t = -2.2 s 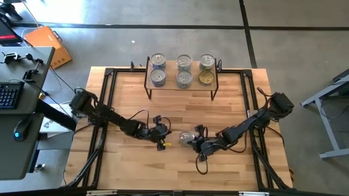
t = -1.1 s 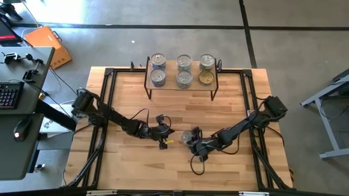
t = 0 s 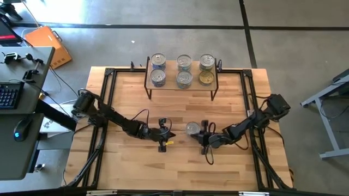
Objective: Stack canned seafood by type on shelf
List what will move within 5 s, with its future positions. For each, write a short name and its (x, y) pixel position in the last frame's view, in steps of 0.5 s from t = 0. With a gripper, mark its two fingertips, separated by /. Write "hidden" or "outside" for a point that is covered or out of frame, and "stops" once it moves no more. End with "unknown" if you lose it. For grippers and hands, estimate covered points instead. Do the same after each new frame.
silver-lidded seafood can: (193, 130) (191, 130) (193, 124) (199, 110) (204, 92) (207, 77) stops
robot's left gripper: (176, 135)/(176, 135) (177, 134)/(177, 134) (178, 133)/(178, 133) (178, 133)/(178, 133) (178, 133)/(178, 133) (178, 133)/(178, 133) (178, 133)/(178, 133) (178, 133)/(178, 133) (173, 132)/(173, 132) (168, 128)/(168, 128) (154, 116)/(154, 116)
robot's right gripper: (191, 136)/(191, 136) (190, 136)/(190, 136) (189, 131)/(189, 131) (198, 117)/(198, 117) (202, 90)/(202, 90) (204, 81)/(204, 81) (204, 81)/(205, 80) (206, 87)/(207, 83) (204, 125)/(204, 121) (205, 136)/(205, 132) (206, 122)/(206, 120)

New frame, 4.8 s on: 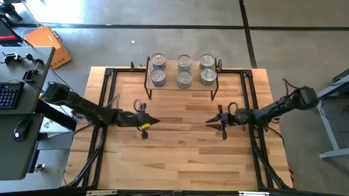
robot's left gripper: (161, 122)/(161, 122) (146, 111)/(146, 111) (141, 106)/(141, 106) (139, 106)/(139, 106) (139, 107)/(139, 107) (139, 107)/(139, 107) (139, 107)/(139, 107) (137, 113)/(137, 113) stops
robot's right gripper: (205, 126)/(205, 123) (207, 118)/(207, 117) (210, 116)/(209, 115) (213, 114)/(213, 114) (218, 104)/(218, 104) (218, 107)/(218, 107) (217, 108)/(217, 108) (220, 114)/(220, 114) stops

